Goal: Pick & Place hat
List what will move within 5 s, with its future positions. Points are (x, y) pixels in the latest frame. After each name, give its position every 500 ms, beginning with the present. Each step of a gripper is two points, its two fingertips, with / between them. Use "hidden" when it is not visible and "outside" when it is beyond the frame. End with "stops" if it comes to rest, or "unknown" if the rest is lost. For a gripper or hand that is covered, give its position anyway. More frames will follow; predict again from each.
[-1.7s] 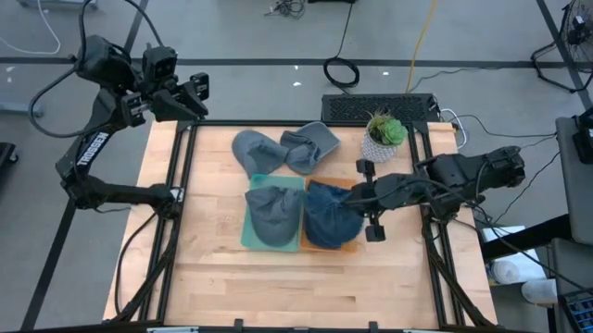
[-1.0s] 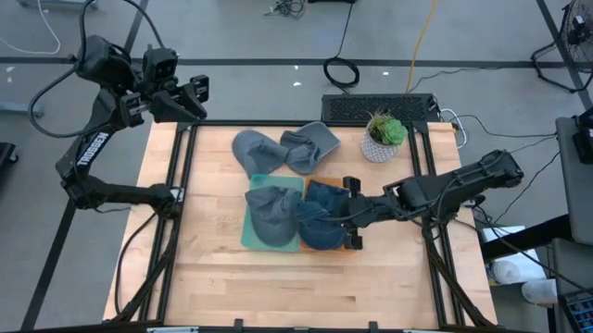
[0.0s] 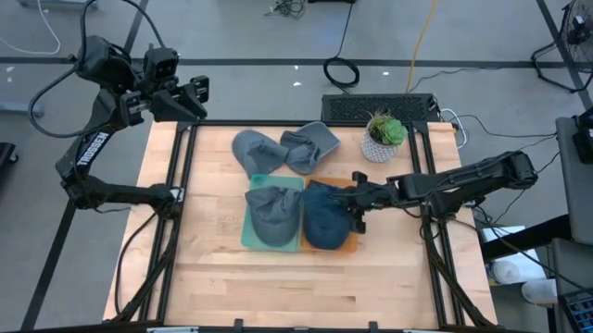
robot's left gripper: (205, 115)/(194, 119) (205, 115)/(195, 119) (205, 115)/(195, 119) (205, 115)/(195, 119) (205, 115)/(195, 119) (221, 104)/(215, 109) (211, 102)/(215, 106) (194, 104)/(210, 112) (208, 125)/(227, 133) (225, 123)/(242, 128) (230, 126)/(245, 129)
robot's right gripper: (337, 206)/(337, 206) (335, 197)/(336, 188) (323, 218)/(324, 208) (321, 223)/(321, 216) (321, 212)/(322, 205) (324, 189)/(324, 178) (343, 171)/(339, 158) (358, 169)/(349, 152) (359, 170)/(350, 153) (361, 178)/(350, 159) (361, 182)/(348, 165)

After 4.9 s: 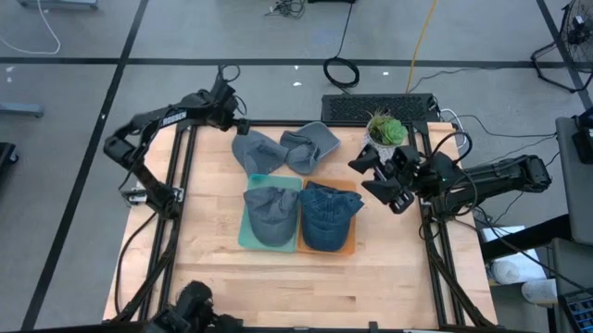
gray baseball cap: (258, 153) (260, 153) (262, 155) (268, 160) (262, 146) (257, 131) (255, 103) (252, 72) (257, 51) (295, 78) (339, 107)
robot's left gripper: (231, 127)/(246, 131) (232, 125)/(243, 126) (248, 139)/(255, 139) (252, 142)/(253, 142) (247, 127)/(247, 127) (232, 112)/(232, 112) (213, 98)/(213, 98) (192, 66)/(192, 66) (205, 75)/(205, 75) (233, 100)/(233, 101) (274, 121)/(274, 122)
robot's right gripper: (362, 182)/(349, 164) (358, 183)/(346, 166) (358, 183)/(346, 166) (360, 181)/(347, 164) (360, 181)/(347, 164) (348, 152)/(347, 139) (333, 149)/(337, 135) (319, 152)/(320, 139) (304, 141)/(309, 124) (306, 138)/(309, 121) (321, 150)/(322, 126)

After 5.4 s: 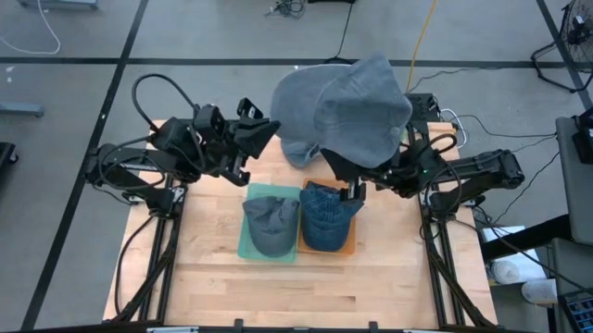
gray baseball cap: (344, 109) (347, 108) (345, 117) (313, 174) (295, 202) (287, 210) (284, 214) (282, 216) (271, 207) (247, 177) (264, 200)
robot's left gripper: (279, 119)/(278, 120) (284, 119)/(283, 129) (254, 103)/(253, 120) (255, 117)/(253, 133) (267, 133)/(265, 155) (284, 157)/(282, 177) (293, 175)/(290, 191) (285, 187)/(285, 187) (252, 186)/(252, 186) (235, 175)/(235, 175) (253, 188)/(253, 188)
robot's right gripper: (322, 151)/(323, 139) (326, 144)/(326, 144) (340, 156)/(340, 156) (325, 209)/(325, 209) (308, 224)/(308, 224) (305, 229)/(305, 229) (305, 228)/(305, 228) (305, 228)/(305, 228) (306, 214)/(299, 205) (320, 158)/(315, 145) (335, 119)/(334, 104)

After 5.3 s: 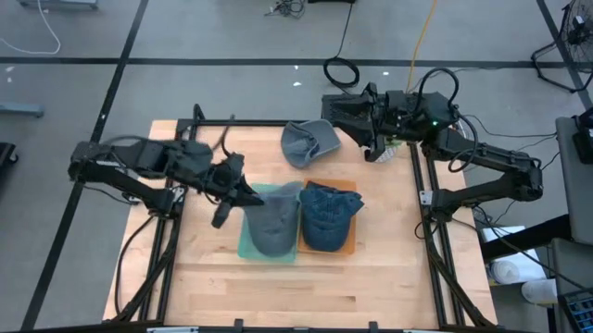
gray baseball cap: (273, 214) (273, 225) stops
robot's left gripper: (263, 201)/(263, 201) (271, 217)/(271, 217) (275, 219)/(275, 219) (270, 212)/(270, 212) (274, 197)/(277, 204) (275, 201)/(278, 217) (268, 207)/(273, 224) (267, 205)/(274, 220) (271, 207)/(277, 222) (272, 191)/(278, 206) (260, 157)/(266, 173)
robot's right gripper: (335, 120)/(334, 105) (334, 121)/(333, 106) (334, 121)/(333, 106) (334, 121)/(333, 106) (333, 123)/(332, 109) (331, 130)/(330, 115) (331, 131)/(329, 116) (331, 132)/(329, 117) (331, 131)/(329, 117) (331, 131)/(329, 117) (327, 134)/(327, 120)

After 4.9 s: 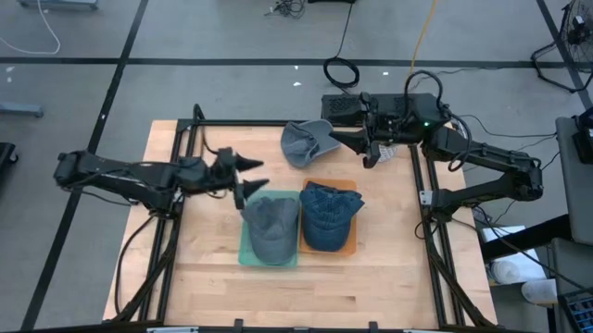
gray baseball cap: (309, 143) (309, 143) (309, 143) (309, 143) (309, 143) (309, 142) (299, 127) (281, 140) (276, 179) (277, 191) (269, 200)
robot's left gripper: (265, 164)/(270, 181) (249, 146)/(255, 162) (246, 142)/(252, 157) (236, 132)/(241, 146) (236, 132)/(240, 146) (236, 132)/(239, 147) (234, 132)/(238, 153) (224, 115)/(229, 140) (245, 139)/(240, 167) (259, 176)/(252, 201) (256, 183)/(253, 198)
robot's right gripper: (330, 132)/(328, 118) (328, 134)/(335, 114) (326, 134)/(329, 114) (324, 156)/(322, 138) (322, 161)/(320, 146) (323, 150)/(323, 149) (318, 141)/(318, 140) (304, 153)/(304, 153) (305, 187)/(305, 187) (307, 194)/(307, 194) (307, 195)/(307, 195)

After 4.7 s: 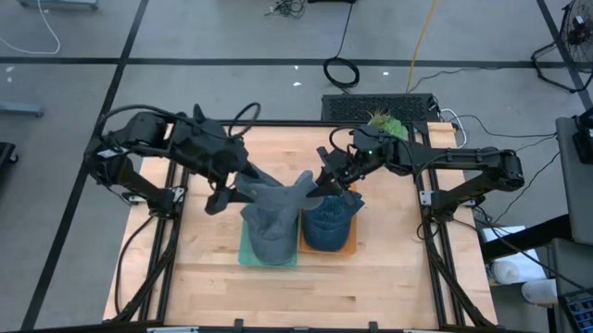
gray baseball cap: (277, 195) (264, 203) (251, 212) (247, 219) (257, 225) (268, 231) (273, 237) (274, 233) stops
robot's left gripper: (257, 177)/(252, 201) (254, 189)/(253, 196) (256, 199)/(255, 200) (243, 189)/(243, 190) (250, 205)/(250, 206) (260, 225)/(260, 226) (267, 231)/(266, 232) (266, 212)/(266, 213) (268, 213)/(268, 213) (271, 205)/(271, 207) (272, 191)/(275, 211)
robot's right gripper: (307, 195)/(307, 195) (306, 194)/(306, 194) (306, 191)/(303, 185) (327, 154)/(325, 142) (332, 147)/(329, 135) stops

